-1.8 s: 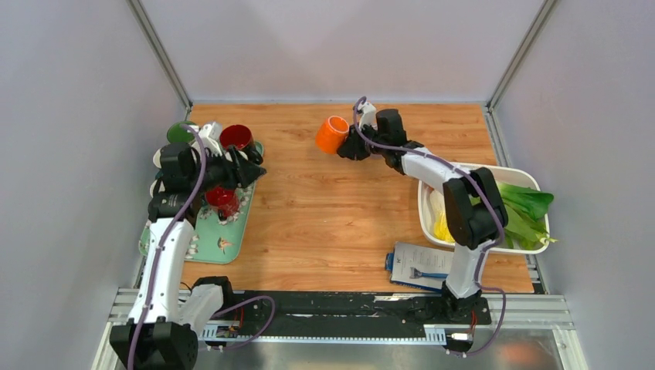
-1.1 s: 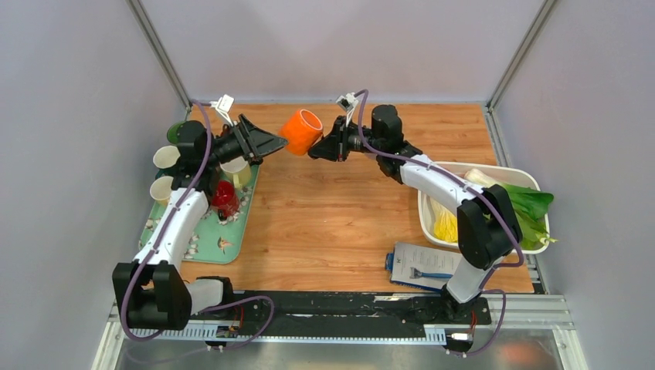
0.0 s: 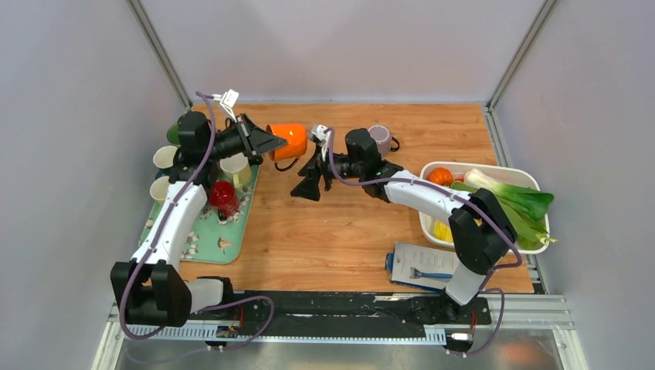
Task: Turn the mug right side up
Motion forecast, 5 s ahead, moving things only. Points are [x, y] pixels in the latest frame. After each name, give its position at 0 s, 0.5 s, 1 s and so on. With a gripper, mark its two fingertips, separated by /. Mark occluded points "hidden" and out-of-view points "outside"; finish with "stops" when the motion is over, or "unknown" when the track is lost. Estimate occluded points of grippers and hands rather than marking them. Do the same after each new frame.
orange mug: [288, 142] [284, 182] [288, 206] [291, 208] [291, 211] [292, 214] [295, 215] [300, 216] [308, 217] [314, 219] [318, 222]
robot's left gripper: [286, 140]/[286, 140] [286, 189]/[286, 189] [293, 214]/[293, 214] [295, 216]/[295, 216] [294, 217]/[297, 223] [269, 200]/[271, 216] [270, 209]/[270, 220] [275, 213]/[276, 219] [278, 208]/[279, 218] [292, 197]/[288, 214] [304, 210]/[300, 217]
robot's right gripper: [292, 191]/[299, 173] [326, 212]/[336, 188] [346, 207]/[359, 184] [356, 202]/[370, 180] [356, 204]/[371, 183] [357, 207]/[371, 186] [357, 207]/[372, 186] [360, 209]/[375, 189] stops

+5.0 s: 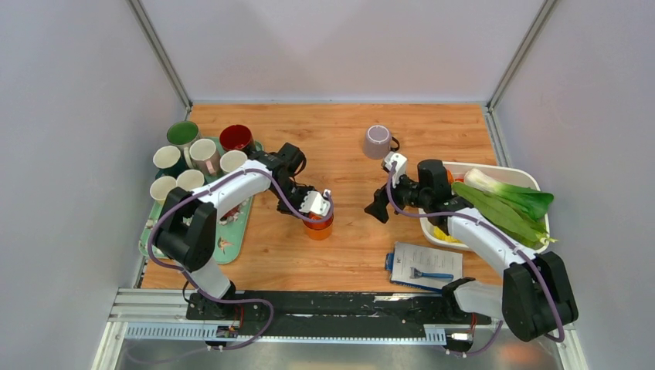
orange mug: [318, 222] [321, 222] [308, 211] [269, 181] [199, 183] [172, 205] [178, 211] [185, 222] [171, 222] stops
robot's left gripper: [304, 209]/[300, 218] [304, 215]/[302, 222] [304, 219]/[304, 221] [262, 196]/[264, 198] [170, 198]/[173, 199] [168, 224]/[171, 224] [178, 226]/[181, 226] [179, 240]/[182, 240] [164, 242]/[167, 241] [163, 253]/[174, 251] [143, 232]/[170, 230]
robot's right gripper: [365, 209]/[380, 190] [365, 213]/[381, 194] [366, 212]/[382, 193] [368, 213]/[384, 194] [364, 206]/[380, 189] [362, 200]/[379, 184] [363, 201]/[379, 184] [363, 201]/[379, 185] [363, 201]/[379, 184] [363, 201]/[379, 184] [363, 181]/[382, 165]

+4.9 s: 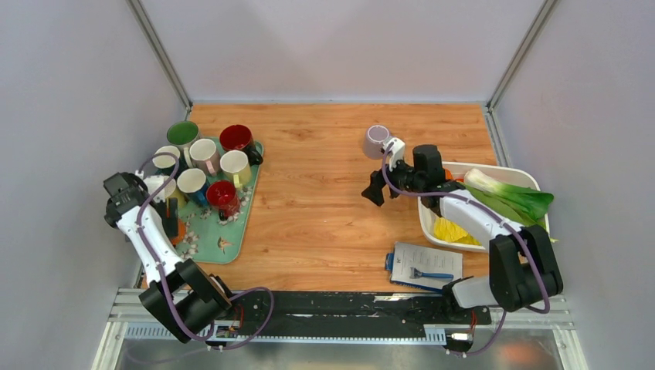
lilac mug with black handle: [378, 141] [378, 141] [375, 145] [373, 150] [372, 152] [372, 153] [359, 159] [336, 157] [317, 154] [305, 156] [302, 163]
robot's left gripper: [145, 240]/[172, 237] [171, 196]/[195, 200] [206, 187]/[224, 198] [218, 189]/[234, 199] [225, 187]/[240, 197] [233, 184]/[247, 193] [257, 170]/[271, 175] [289, 169]/[294, 161] [298, 164]/[300, 152] [298, 153]/[299, 147] [300, 153]/[300, 153]
robot's right gripper: [363, 193]/[380, 177] [379, 133]/[403, 122] [370, 147]/[389, 133] [365, 165]/[386, 153] [368, 166]/[386, 161] [374, 170]/[380, 168] [363, 174]/[364, 173] [344, 173]/[345, 172] [321, 169]/[322, 169] [313, 174]/[315, 172] [309, 187]/[318, 179]

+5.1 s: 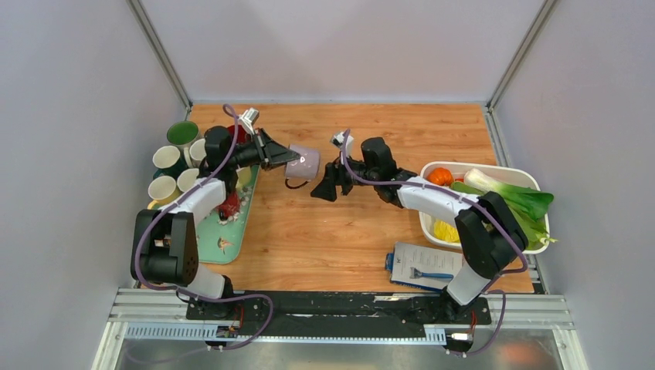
lilac mug with black handle: [302, 165] [288, 199] [275, 206] [275, 207] [275, 206] [274, 205] [272, 205] [257, 209] [224, 223] [220, 233] [226, 226]
robot's left gripper: [300, 155]/[300, 155] [295, 196]/[295, 196] [285, 207]/[286, 207] [283, 196]/[292, 207] [247, 191]/[254, 207] [253, 203]/[258, 216] [261, 212]/[262, 214] [239, 214]/[241, 216] [205, 235]/[207, 237] [204, 243]/[206, 244] [203, 235]/[209, 244]
robot's right gripper: [311, 193]/[322, 182] [337, 207]/[351, 190] [350, 203]/[366, 188] [360, 198]/[378, 185] [362, 199]/[379, 186] [362, 199]/[379, 186] [364, 198]/[381, 185] [363, 198]/[381, 186] [357, 188]/[374, 177] [349, 195]/[365, 181] [354, 202]/[370, 187]

